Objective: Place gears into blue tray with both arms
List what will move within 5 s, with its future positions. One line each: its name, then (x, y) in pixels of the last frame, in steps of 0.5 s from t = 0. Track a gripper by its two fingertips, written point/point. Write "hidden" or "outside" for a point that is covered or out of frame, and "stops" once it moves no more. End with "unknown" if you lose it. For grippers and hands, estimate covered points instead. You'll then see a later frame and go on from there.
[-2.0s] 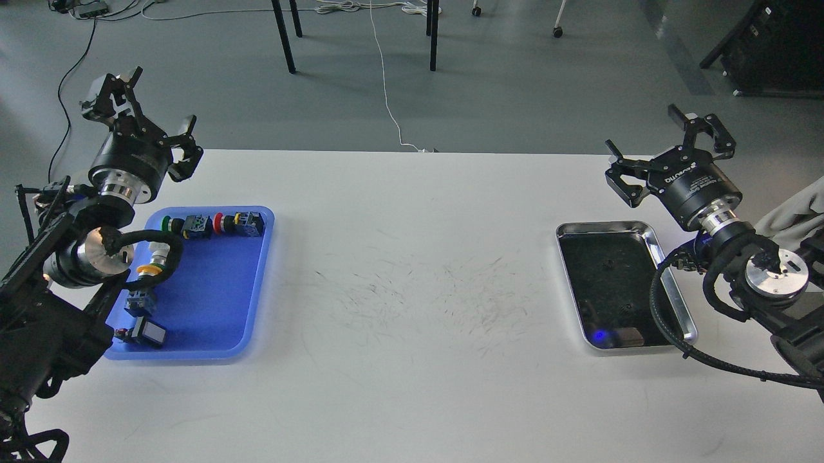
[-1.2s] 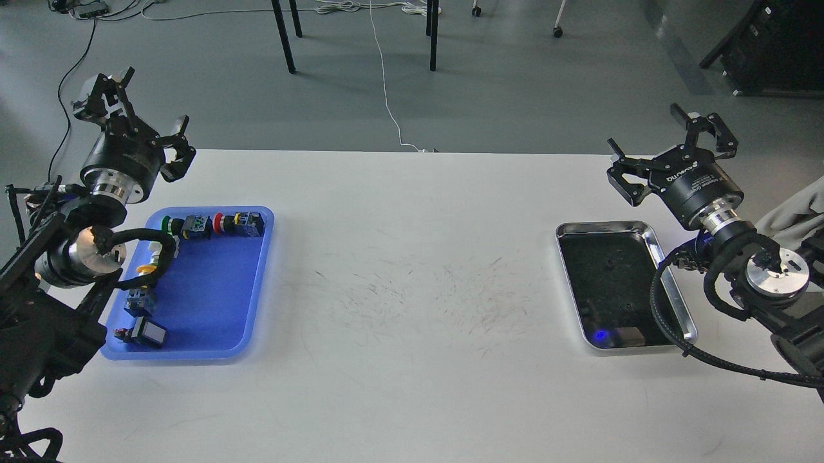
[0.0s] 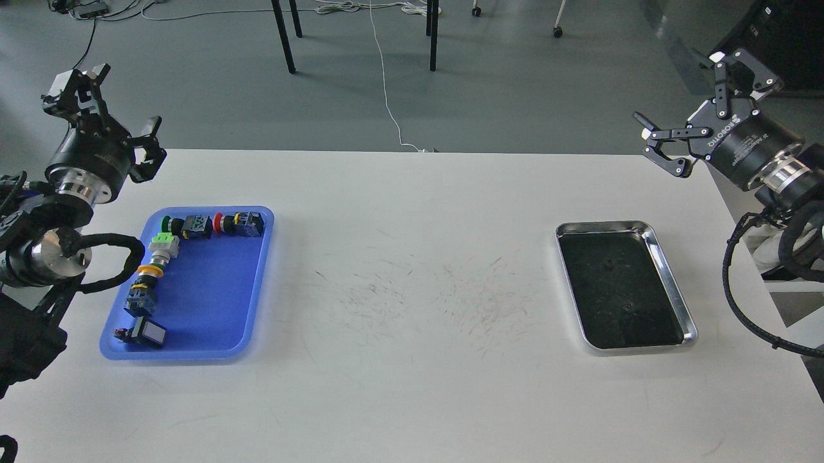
small black gear: (608, 261) (608, 261) (608, 261) hidden hidden hidden (596, 258) (565, 218) (429, 184) (363, 194) (364, 248)
robot's left gripper: (102, 70)/(152, 117) (99, 71)/(150, 117) (98, 74)/(149, 120) (95, 72)/(146, 118) (96, 73)/(147, 119) (77, 64)/(131, 111) (77, 64)/(131, 111) (77, 64)/(130, 111) (74, 63)/(128, 110) (68, 61)/(122, 109) (67, 60)/(122, 107)
robot's right gripper: (688, 50)/(638, 111) (606, 118)/(623, 171) (586, 248)/(636, 251) (606, 264)/(655, 259) (591, 262)/(637, 258) (589, 268)/(618, 264) (605, 264)/(608, 264) (581, 219)/(583, 219) (426, 177)/(428, 177) (363, 187)/(364, 188) (359, 243)/(362, 244)

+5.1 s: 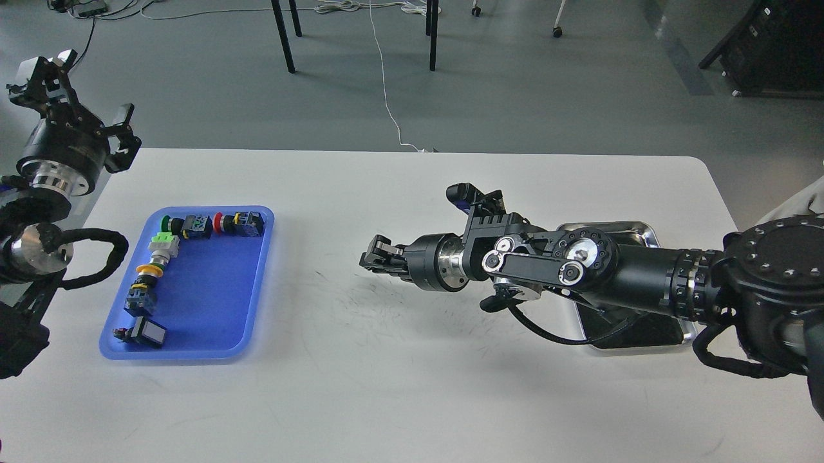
small black gear: (366, 262) (373, 282) (380, 297) (385, 310) stops
robot's left gripper: (68, 57)/(124, 104) (70, 55)/(125, 102) (71, 56)/(126, 104) (51, 52)/(106, 101) (62, 34)/(104, 91) (234, 108)/(222, 143) (374, 272)/(339, 243) (405, 305)/(370, 273) (407, 315)/(372, 289) (407, 317)/(380, 298) (389, 307)/(388, 307)
robot's right gripper: (365, 256)/(368, 258) (369, 282)/(380, 287) (363, 275)/(396, 293) (357, 163)/(384, 202) (473, 50)/(444, 107) (728, 84)/(663, 122) (737, 144)/(674, 174) (735, 150)/(673, 180) (733, 148)/(671, 178) (721, 153)/(661, 185) (720, 152)/(660, 184)

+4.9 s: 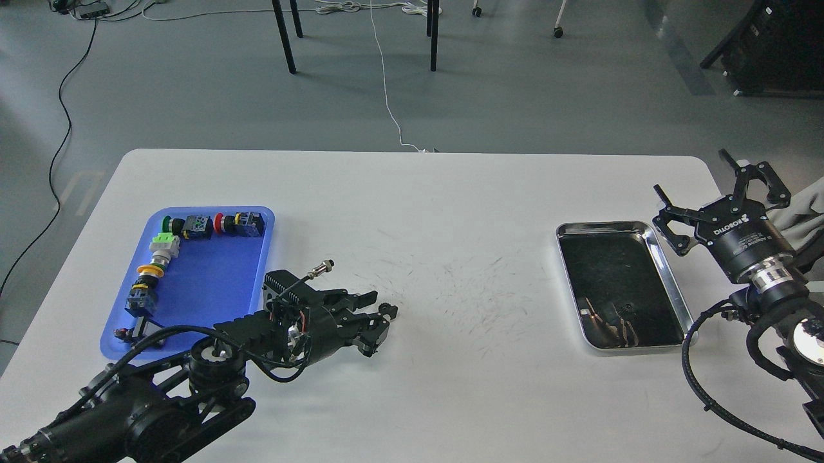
small black gear: (385, 310) (371, 291) (313, 273) (262, 273) (210, 273) stops
robot's left gripper: (390, 308)/(386, 305) (376, 291)/(375, 291) (251, 234)/(251, 234) (202, 261)/(199, 260) (224, 272)/(198, 259) (215, 152)/(171, 155) (169, 48)/(187, 102) (221, 66)/(247, 119) (213, 100)/(235, 150) (217, 113)/(235, 162) (214, 114)/(233, 163)
robot's right gripper: (720, 152)/(660, 184) (719, 150)/(659, 182) (717, 145)/(656, 178) (717, 143)/(656, 176) (716, 145)/(655, 178) (719, 135)/(657, 171) (587, 97)/(576, 161) (574, 212)/(617, 221) (631, 298)/(681, 290) (619, 302)/(667, 296) (606, 306)/(652, 301)

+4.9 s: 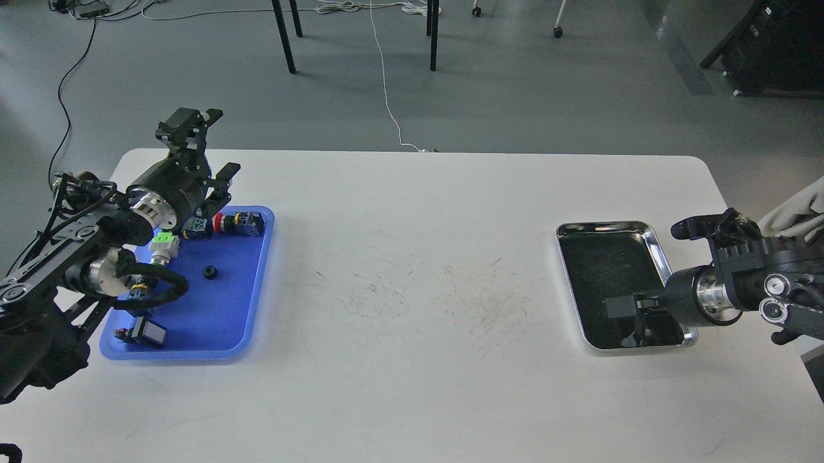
small black gear: hidden hidden (627, 306) (595, 270) (472, 221) (389, 225) (375, 268) (379, 286) (386, 292) stops
robot's left gripper: (214, 114)/(233, 163) (215, 114)/(232, 163) (215, 114)/(233, 162) (214, 112)/(232, 161) (213, 108)/(231, 157) (212, 106)/(231, 155) (213, 105)/(232, 154) (210, 105)/(229, 154) (210, 106)/(228, 155) (196, 97)/(213, 147) (195, 62)/(214, 117)
robot's right gripper: (607, 306)/(653, 300) (606, 309)/(644, 305) (624, 308)/(625, 308) (609, 288)/(610, 288) (478, 198)/(479, 198) (372, 234)/(373, 234) (374, 264)/(375, 264) (378, 287)/(388, 289) (369, 281)/(406, 289) (342, 215)/(380, 235) (457, 79)/(464, 131)

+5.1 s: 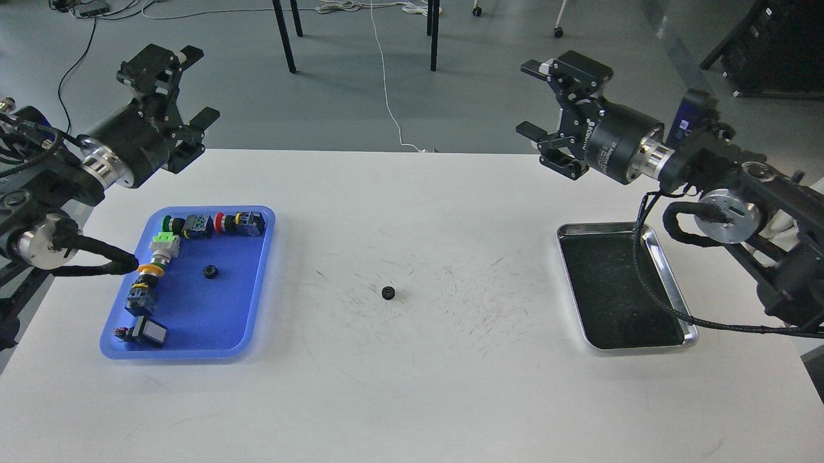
small black gear: (388, 293) (388, 293) (388, 293) (388, 293) (388, 293) (388, 293) (391, 293) (358, 273) (276, 220) (201, 271) (195, 294)
robot's left gripper: (194, 54)/(213, 110) (225, 81)/(223, 131) (272, 247)/(231, 241) (353, 292)/(314, 262) (392, 303)/(353, 279) (402, 301)/(368, 282) (407, 299)/(389, 289) (395, 295)/(393, 293) (303, 219)/(300, 217) (210, 268)/(207, 266) (204, 296)/(199, 294)
robot's right gripper: (514, 67)/(509, 123) (738, 78)/(679, 127) (722, 128)/(664, 161) (715, 129)/(657, 164) stops

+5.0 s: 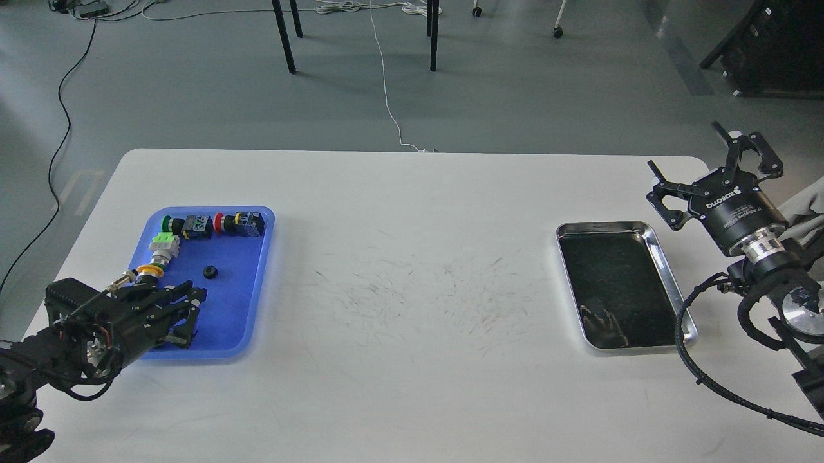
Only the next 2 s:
robot's left gripper: (203, 296)/(198, 293) (217, 303)/(190, 290) (191, 242)/(141, 230) (124, 56)/(101, 94) (152, 61)/(177, 111)
robot's right gripper: (713, 125)/(655, 160) (714, 125)/(655, 160) (718, 123)/(658, 158) (705, 102)/(645, 141) (705, 80)/(642, 120)

